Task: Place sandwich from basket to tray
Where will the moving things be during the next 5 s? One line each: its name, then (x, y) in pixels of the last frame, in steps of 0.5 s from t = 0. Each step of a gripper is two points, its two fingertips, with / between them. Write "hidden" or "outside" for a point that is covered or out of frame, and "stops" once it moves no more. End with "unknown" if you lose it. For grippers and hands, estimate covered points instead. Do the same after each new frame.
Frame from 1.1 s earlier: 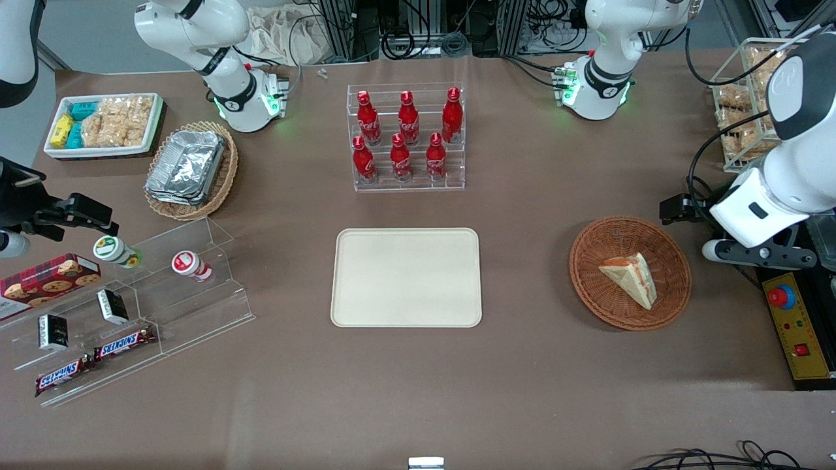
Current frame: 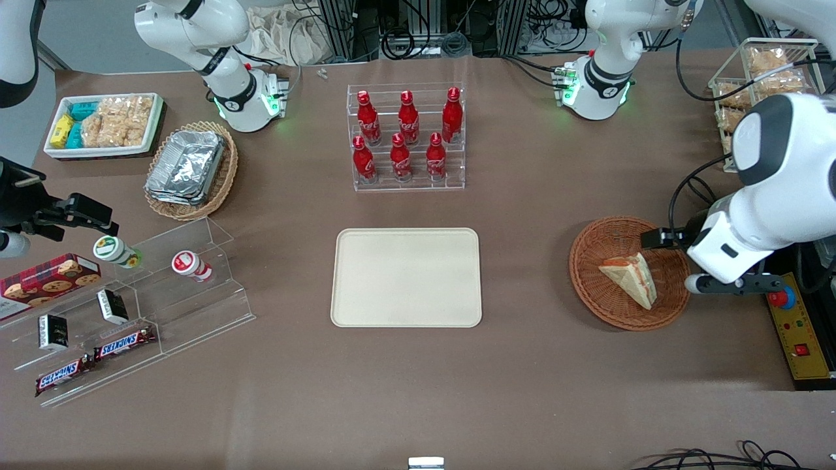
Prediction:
triangular sandwich: (631, 278) (631, 278) (631, 278) (631, 278) (631, 278) (631, 278) (641, 273) (669, 258) (624, 247) hidden hidden
gripper: (646, 251)/(693, 249) (635, 264)/(676, 255) (629, 278)/(663, 263) (626, 279)/(656, 262) (624, 279)/(652, 260) (621, 285)/(640, 267) (628, 283)/(637, 274) (657, 263)/(664, 258) (627, 234)/(637, 231) (504, 247)/(513, 246) (463, 260)/(470, 260)

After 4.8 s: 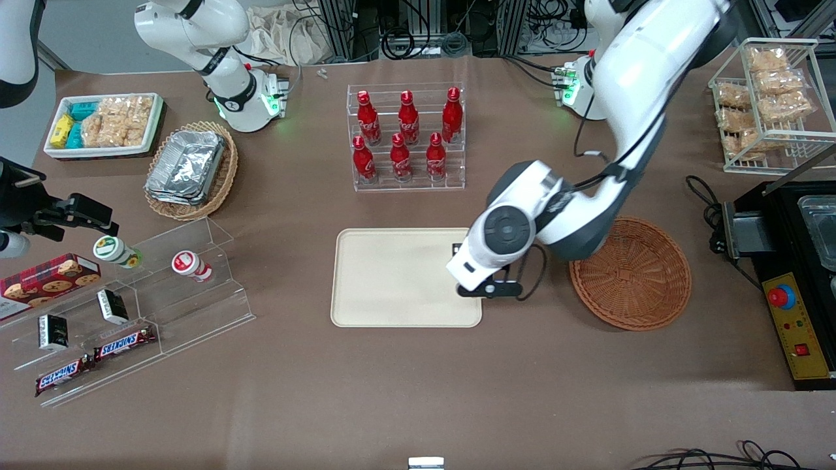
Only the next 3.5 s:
gripper: (476, 257)/(484, 256) (462, 265)/(469, 265) (456, 264)/(464, 264) (447, 266)/(478, 266) (472, 272)/(510, 268) (529, 266)/(573, 255) (596, 252)/(644, 249) (661, 222)/(712, 224)

